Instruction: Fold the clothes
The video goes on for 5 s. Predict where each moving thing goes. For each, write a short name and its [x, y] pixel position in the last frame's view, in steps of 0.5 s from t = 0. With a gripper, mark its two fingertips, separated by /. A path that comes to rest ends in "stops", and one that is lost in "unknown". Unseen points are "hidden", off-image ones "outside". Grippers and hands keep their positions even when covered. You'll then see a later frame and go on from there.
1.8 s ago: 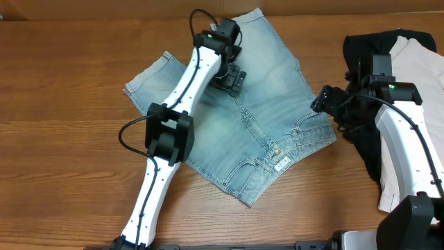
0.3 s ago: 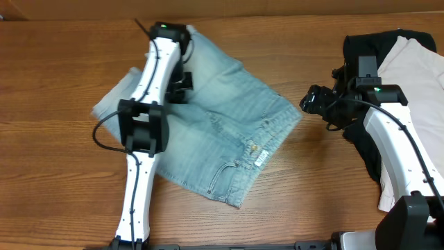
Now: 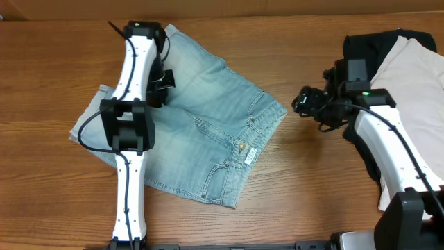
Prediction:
light blue denim shorts: [185, 122] [181, 122] [181, 122] [181, 122] [181, 122] [181, 122] [212, 113] [239, 103] stops
robot's left gripper: [162, 104]/[162, 104] [142, 106]/[166, 102] [111, 65]/[148, 61] [92, 45]/[142, 45] [105, 53]/[153, 55] [107, 53]/[155, 55] [117, 52]/[162, 53] [137, 48]/[174, 52] [171, 39]/[200, 44] [182, 62]/[209, 67] [176, 75]/[203, 80]
robot's right gripper: [293, 104]/[316, 114] [279, 106]/[303, 114] [273, 104]/[297, 110] [272, 108]/[291, 112] [270, 110]/[290, 115] [279, 116]/[280, 116] [313, 74]/[313, 74] [316, 65]/[344, 77] [298, 79]/[325, 91] [298, 82]/[326, 94] [299, 84]/[326, 95]

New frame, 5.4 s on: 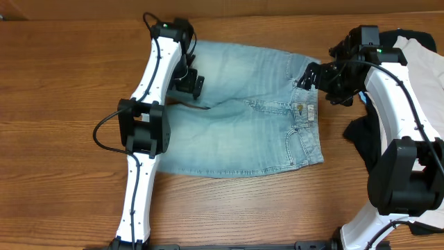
light blue denim shorts: [234, 111] [222, 118] stops
robot's left gripper: [165, 95]/[194, 99] [148, 103]/[178, 103] [107, 51]/[151, 44] [128, 92]/[177, 86] [128, 200]/[153, 165] [151, 223]/[160, 188] [153, 224]/[155, 190] [144, 203]/[144, 181] [141, 193]/[141, 192] [143, 182]/[144, 181] [144, 184]/[144, 184]
robot's right gripper: [299, 86]/[326, 98] [300, 84]/[328, 95] [327, 78]/[364, 89] [337, 127]/[377, 139] [325, 126]/[361, 142] [313, 130]/[345, 147] [312, 129]/[345, 147] [312, 129]/[343, 146] [316, 128]/[339, 141] [314, 132]/[335, 148] [310, 145]/[326, 159]

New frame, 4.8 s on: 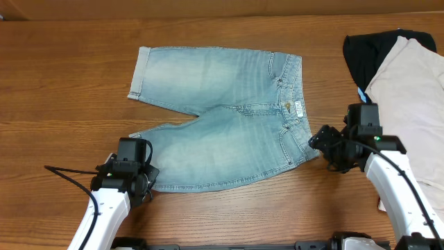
light blue denim shorts: [222, 118] [222, 119] [223, 119] [229, 119] [236, 121] [240, 123] [245, 121] [249, 118] stops
robot's left gripper: [144, 182]/[144, 181] [144, 186]/[144, 185] [144, 187]/[144, 186] [134, 165]/[135, 165] [114, 146]/[115, 146] [132, 108]/[132, 108] [170, 71]/[171, 71] [165, 77]/[192, 62] [159, 87]/[190, 79] [195, 85]/[195, 85] [204, 91]/[204, 91]
robot's right gripper: [310, 141]/[328, 156] [300, 149]/[314, 159] [303, 153]/[309, 157] [320, 157]/[321, 157] [334, 173]/[334, 173] [330, 161]/[331, 161] [332, 136]/[333, 137] [319, 111]/[344, 130] [326, 96]/[357, 113] [298, 123]/[298, 123] [288, 100]/[288, 100]

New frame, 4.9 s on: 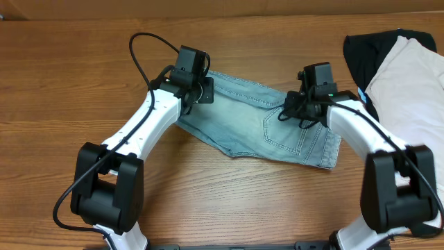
light blue denim shorts: [250, 118] [250, 118] [250, 118] [250, 118] [250, 118] [245, 119] [239, 121] [226, 123] [210, 126] [201, 127] [201, 127]
robot's left gripper: [203, 89]/[203, 89] [194, 95]/[198, 95] [165, 94]/[191, 92] [173, 100]/[197, 99] [172, 101]/[198, 100] [169, 105]/[197, 103] [159, 112]/[188, 108] [125, 129]/[153, 115] [118, 132]/[140, 111] [116, 111]/[144, 93] [133, 86]/[169, 77]
robot's right gripper: [290, 105]/[290, 105] [279, 108]/[293, 113] [274, 103]/[294, 110] [275, 109]/[298, 117] [275, 109]/[300, 117] [274, 111]/[301, 120] [274, 113]/[301, 122] [275, 110]/[303, 118] [277, 113]/[306, 120] [274, 124]/[297, 128] [271, 130]/[291, 135]

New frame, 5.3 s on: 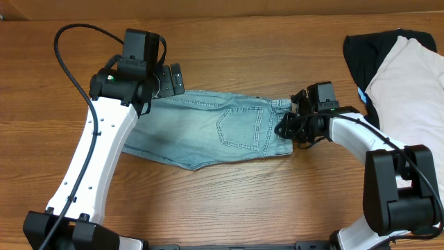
light blue denim shorts: [201, 127] [225, 124] [248, 121] [232, 122] [220, 125] [222, 124] [222, 124] [222, 124] [221, 117] [220, 109] [165, 87]
robot's left gripper: [137, 87]/[174, 79] [134, 89]/[171, 82] [128, 89]/[165, 80] [109, 88]/[145, 76] [109, 89]/[145, 76] [118, 99]/[154, 88] [148, 120]/[179, 117] [178, 121]/[206, 125] [185, 121]/[195, 122] [188, 114]/[188, 114] [128, 96]/[128, 95]
robot's right gripper: [276, 131]/[280, 132] [291, 125]/[291, 125] [317, 91]/[317, 91] [237, 101]/[237, 101] [193, 116]/[207, 114] [240, 79]/[261, 82] [266, 79]/[290, 84] [271, 84]/[297, 90] [274, 85]/[300, 91] stops

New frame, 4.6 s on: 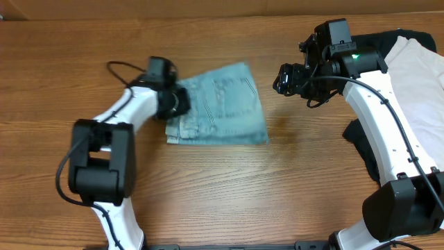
light blue denim shorts: [219, 107] [152, 83] [101, 70] [73, 74] [66, 73] [66, 68] [74, 63] [81, 60] stops
robot's left gripper: [182, 108]/[183, 108] [119, 96]/[119, 95] [86, 94]/[86, 94] [59, 102]/[59, 101] [54, 98]/[54, 98] [54, 92]/[55, 92] [64, 85]/[64, 85] [70, 83]/[71, 82] [65, 92]/[82, 67] [38, 91]/[64, 62] [45, 98]/[71, 69]
robot's right gripper: [275, 87]/[301, 92] [275, 87]/[301, 92] [276, 89]/[303, 94] [277, 89]/[303, 94] [276, 88]/[303, 93] [276, 87]/[303, 91] [276, 86]/[302, 91] [276, 85]/[302, 90] [275, 85]/[302, 90] [276, 87]/[303, 91] [296, 88]/[335, 87]

